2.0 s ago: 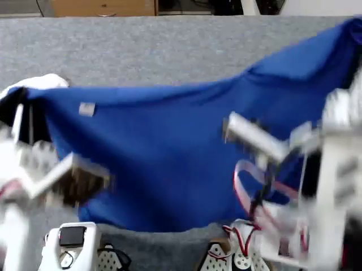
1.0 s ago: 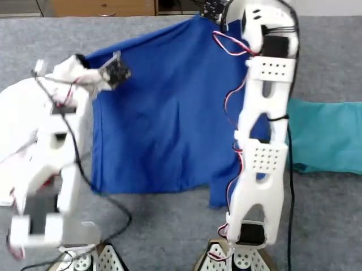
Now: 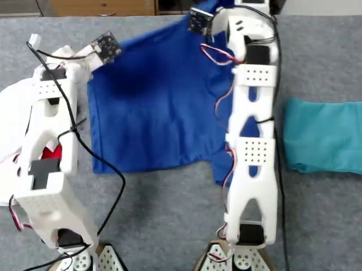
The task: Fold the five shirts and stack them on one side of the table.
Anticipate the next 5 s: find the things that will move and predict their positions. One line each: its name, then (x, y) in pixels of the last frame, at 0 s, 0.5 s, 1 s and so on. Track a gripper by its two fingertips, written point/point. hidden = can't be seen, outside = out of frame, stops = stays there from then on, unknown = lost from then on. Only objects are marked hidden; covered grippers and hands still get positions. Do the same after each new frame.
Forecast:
blue printed T-shirt: (180, 99) (186, 115) (190, 125) (185, 129) (182, 130) stops
left gripper: (88, 63)/(92, 67) (86, 100)/(90, 103) (82, 126)/(86, 128) (76, 134)/(81, 135) (64, 142)/(77, 143) (41, 139)/(53, 141) (0, 139)/(8, 141) (0, 143)/(10, 146) stops
right gripper: (233, 23)/(238, 23) (255, 49)/(259, 51) (271, 74)/(275, 77) (267, 107)/(271, 110) (246, 120)/(254, 124) (220, 127)/(230, 129) (178, 148)/(189, 144) (180, 157)/(190, 153) (189, 153)/(195, 151) (197, 143)/(204, 142) (201, 140)/(212, 139)

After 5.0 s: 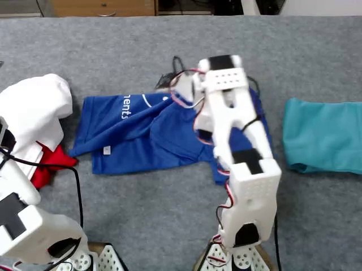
left gripper: (1, 143)/(12, 147) (2, 144)/(14, 148) (2, 144)/(14, 148) (2, 144)/(14, 148) (5, 143)/(17, 147) (9, 142)/(21, 146) (13, 142)/(25, 144) (14, 141)/(27, 144) (16, 142)/(29, 145) (31, 141)/(44, 145) (61, 115)/(76, 116)
right gripper: (201, 140)/(212, 139) (182, 156)/(193, 152) (187, 160)/(192, 157) (197, 154)/(202, 152) (216, 152)/(220, 151) (240, 153)/(245, 154) (265, 155)/(269, 156) (277, 162)/(281, 164) (280, 171)/(285, 173) (276, 162)/(284, 165) (266, 116)/(276, 114)

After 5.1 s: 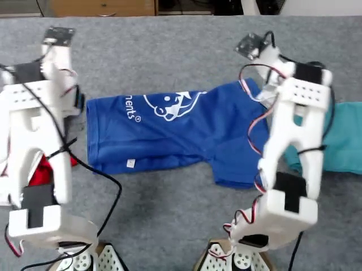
left gripper: (67, 110)/(82, 110) (88, 122)/(100, 124) (92, 125)/(101, 126) (89, 123)/(99, 124) (96, 110)/(109, 111) (150, 128)/(162, 134) (209, 165)/(217, 174) (231, 191)/(239, 202) (232, 187)/(238, 196) (232, 183)/(238, 190) (225, 166)/(231, 171)
right gripper: (264, 107)/(274, 103) (252, 104)/(262, 100) (255, 104)/(262, 101) (262, 95)/(270, 92) (282, 76)/(293, 71) (323, 58)/(336, 53) (325, 98)/(333, 98) (323, 104)/(329, 104) stops

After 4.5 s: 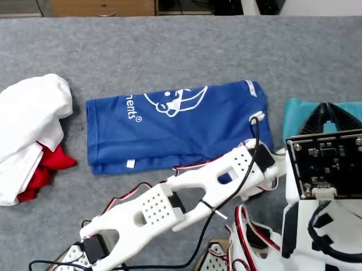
blue printed T-shirt: (185, 130) (183, 129) (181, 127) (180, 127) (180, 127) (180, 127) (179, 126) stops
left gripper: (232, 183)/(238, 190) (225, 166)/(231, 171) (219, 148)/(223, 152) (215, 142)/(221, 150) (219, 149)/(224, 157) (219, 151)/(224, 157) (218, 147)/(222, 152) (215, 134)/(220, 138) (213, 123)/(217, 127) (211, 124)/(216, 129) (208, 125)/(214, 132)
right gripper: (323, 104)/(329, 104) (320, 104)/(327, 104) (318, 104)/(324, 104) (317, 104)/(324, 104) (316, 107)/(322, 107) (314, 112)/(320, 112) (313, 113)/(320, 112) (312, 115)/(318, 114) stops

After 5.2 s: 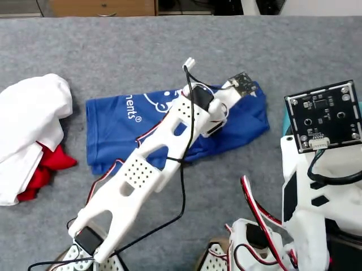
blue printed T-shirt: (176, 125) (176, 125) (176, 125) (176, 125) (176, 125) (176, 125) (176, 125) (176, 126) (163, 127) (165, 127) (186, 125)
left gripper: (204, 129)/(211, 135) (203, 121)/(210, 128) (148, 81)/(161, 84) (117, 90)/(132, 92) (90, 101)/(108, 102) (85, 120)/(102, 121) (92, 128)/(103, 129) (96, 130)/(102, 131) (80, 127)/(85, 128) (98, 121)/(104, 122) (154, 123)/(159, 125)
right gripper: (311, 116)/(317, 115) (311, 116)/(317, 115) (303, 113)/(309, 112) (294, 123)/(300, 121) (287, 130)/(292, 129) (287, 130)/(292, 129) (288, 127)/(293, 126) (289, 123)/(294, 122) (289, 120)/(295, 119) (289, 120)/(295, 118) (293, 137)/(299, 136)

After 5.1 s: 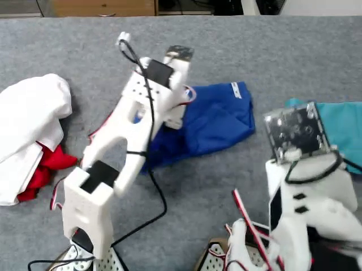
blue printed T-shirt: (191, 124) (200, 121) (206, 119) stops
left gripper: (167, 124)/(171, 126) (187, 113)/(191, 116) (205, 104)/(209, 106) (219, 101)/(224, 102) (233, 101)/(243, 103) (224, 87)/(237, 89) (166, 70)/(179, 72) (146, 79)/(158, 81) (165, 102)/(176, 105) (166, 102)/(178, 105) (157, 86)/(169, 88)
right gripper: (294, 141)/(300, 140) (300, 153)/(307, 152) (304, 161)/(311, 160) (305, 161)/(311, 160) (305, 162)/(311, 161) (300, 166)/(306, 165) (292, 154)/(297, 152) (285, 141)/(291, 139) (281, 135)/(287, 133) (280, 134)/(286, 132) (278, 132)/(284, 130)

